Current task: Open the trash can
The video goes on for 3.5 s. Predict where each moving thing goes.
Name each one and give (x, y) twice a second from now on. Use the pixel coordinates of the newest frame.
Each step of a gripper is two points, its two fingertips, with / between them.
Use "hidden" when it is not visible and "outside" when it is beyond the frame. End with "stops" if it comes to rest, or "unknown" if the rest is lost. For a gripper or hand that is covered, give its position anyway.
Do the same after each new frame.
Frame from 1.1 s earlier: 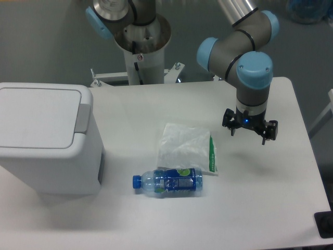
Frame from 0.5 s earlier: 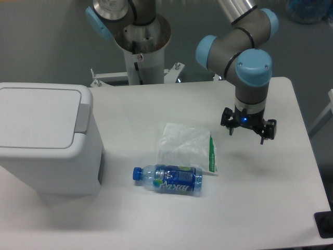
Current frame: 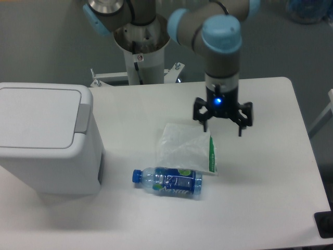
white trash can lid: (37, 118) (37, 118) (37, 118) (37, 118) (37, 118) (32, 111) (3, 96) (3, 96)
gripper: (241, 131)/(209, 128) (202, 113)/(165, 114) (150, 120)/(112, 114) (124, 125)/(87, 116) (125, 128)/(88, 119) (126, 130)/(90, 122) (125, 130)/(89, 121) (171, 126)/(131, 120)

